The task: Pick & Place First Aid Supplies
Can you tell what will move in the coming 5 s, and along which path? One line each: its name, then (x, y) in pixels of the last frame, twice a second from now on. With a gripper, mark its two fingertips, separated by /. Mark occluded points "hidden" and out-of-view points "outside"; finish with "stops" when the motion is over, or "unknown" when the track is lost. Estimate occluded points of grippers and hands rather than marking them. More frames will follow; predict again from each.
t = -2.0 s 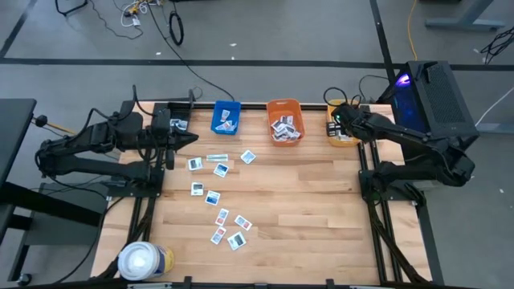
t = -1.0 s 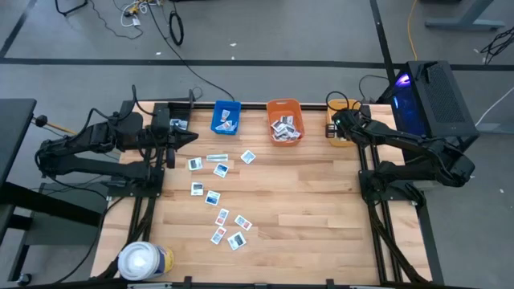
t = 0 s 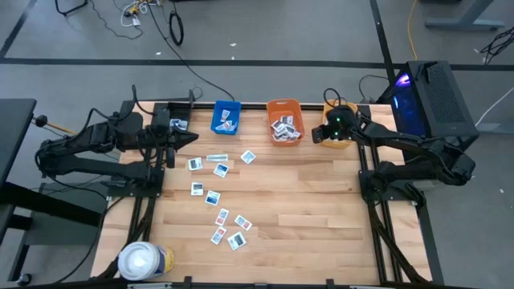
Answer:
robot's left gripper: (199, 136)/(199, 137) (199, 136)/(199, 137) (199, 136)/(199, 137) (199, 136)/(199, 137) (199, 136)/(199, 137) (199, 145)/(199, 146) (200, 159)/(200, 159) (202, 164)/(203, 170) (203, 172)/(204, 181) (201, 179)/(202, 187) (199, 177)/(200, 185)
robot's right gripper: (315, 129)/(319, 128) (316, 137)/(318, 136) (320, 137)/(320, 137) (323, 140)/(323, 140) (317, 137)/(317, 137) (297, 139)/(297, 139) (296, 147)/(296, 147) (296, 150)/(296, 150) (296, 152)/(296, 152) stops

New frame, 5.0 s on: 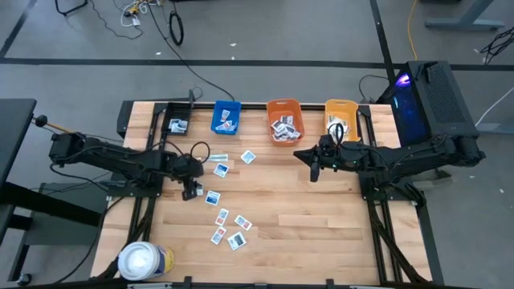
white packet with dark label: (197, 189) (197, 189) (198, 188) (201, 190) (210, 187) (222, 169) (230, 147) (243, 136) (255, 126) (260, 123) (264, 126)
robot's left gripper: (199, 177)/(200, 185) (201, 179)/(202, 187) (200, 183)/(200, 188) (203, 185)/(203, 186) (214, 181)/(214, 181) (224, 165)/(224, 165) (233, 140)/(233, 140) (241, 128)/(241, 128) (256, 120)/(256, 120) (261, 117)/(261, 117) (265, 123)/(265, 123)
robot's right gripper: (294, 154)/(294, 154) (293, 153)/(293, 153) (293, 153)/(293, 153) (293, 153)/(293, 153) (293, 153)/(293, 153) (293, 153)/(293, 153) (293, 153)/(293, 153) (293, 152)/(293, 151) (293, 153)/(293, 152) (305, 149)/(305, 149) (319, 151)/(319, 151)

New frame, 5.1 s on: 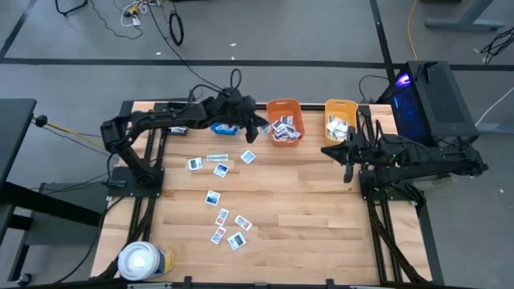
white packet with dark label: (265, 127) (277, 121) (287, 117) (287, 119) stops
robot's left gripper: (267, 122)/(267, 122) (285, 111)/(285, 111) (285, 111)/(285, 111) (284, 117)/(284, 117) (282, 116)/(286, 121) (277, 114)/(280, 124) (264, 144)/(265, 152) (241, 166)/(242, 173) (222, 157)/(225, 164) (206, 149)/(211, 155) (206, 150)/(211, 155)
robot's right gripper: (320, 150)/(320, 150) (321, 151)/(321, 151) (321, 151)/(321, 151) (321, 151)/(321, 151) (321, 151)/(321, 151) (319, 152)/(319, 152) (313, 154)/(313, 154) (307, 159)/(307, 159) (301, 159)/(301, 159) stops

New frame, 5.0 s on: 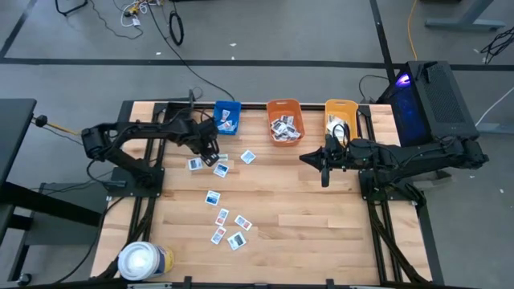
wrapped adhesive bandage: (217, 158) (217, 158) (215, 157) (219, 154) (222, 151) (228, 148) (245, 141) (256, 146) (262, 163) (266, 169) (267, 169)
robot's left gripper: (206, 150)/(211, 155) (206, 153)/(211, 158) (207, 155)/(209, 157) (208, 156)/(209, 156) (211, 156)/(211, 156) (220, 150)/(221, 150) (238, 141)/(238, 141) (247, 145)/(247, 145) (254, 163)/(254, 163) (258, 170)/(258, 170) (258, 170)/(258, 170)
robot's right gripper: (299, 158)/(299, 158) (299, 157)/(299, 157) (299, 157)/(299, 157) (299, 157)/(299, 157) (299, 157)/(299, 157) (300, 154)/(300, 154) (300, 151)/(301, 150) (293, 163)/(296, 159) (280, 166)/(284, 161) (276, 169)/(279, 164) (275, 172)/(278, 165)

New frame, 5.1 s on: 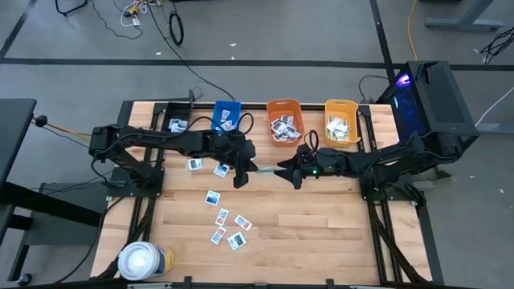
wrapped adhesive bandage: (267, 169) (267, 169) (268, 168) (271, 167) (270, 167) (273, 164) (281, 157) (289, 150) (308, 137) (330, 122) (336, 123)
robot's left gripper: (258, 170)/(258, 170) (258, 170)/(258, 170) (259, 169)/(259, 169) (261, 169)/(261, 169) (261, 168)/(261, 170) (256, 166)/(257, 170) (262, 160)/(262, 165) (255, 150)/(255, 155) (245, 137)/(245, 143) (241, 129)/(242, 135) (240, 126)/(242, 131)
robot's right gripper: (274, 172)/(277, 165) (272, 173)/(275, 164) (273, 170)/(276, 163) (273, 169)/(275, 166) (274, 168)/(274, 167) (274, 170)/(274, 170) (274, 168)/(274, 168) (288, 154)/(288, 154) (310, 135)/(310, 135) (328, 125)/(328, 125) (345, 118)/(345, 118)

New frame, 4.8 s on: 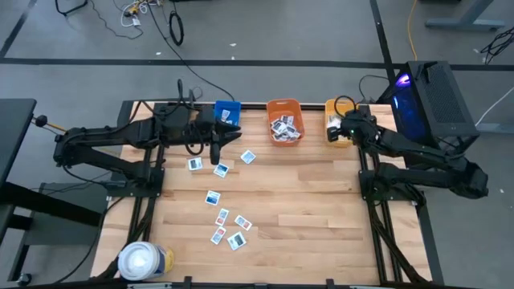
robot's left gripper: (241, 128)/(242, 134) (240, 125)/(242, 131) (240, 125)/(242, 131) (241, 129)/(242, 134) (236, 137)/(237, 143) (233, 157)/(233, 163) (216, 186)/(215, 193) (209, 186)/(209, 192) (211, 184)/(215, 196) (215, 186)/(219, 199) (205, 187)/(209, 198)
robot's right gripper: (340, 120)/(340, 120) (346, 120)/(346, 120) (343, 120)/(347, 120) (328, 125)/(341, 123) (305, 132)/(313, 127) (295, 143)/(301, 136) (289, 160)/(294, 152) (282, 168)/(287, 160) (280, 172)/(285, 164) stops

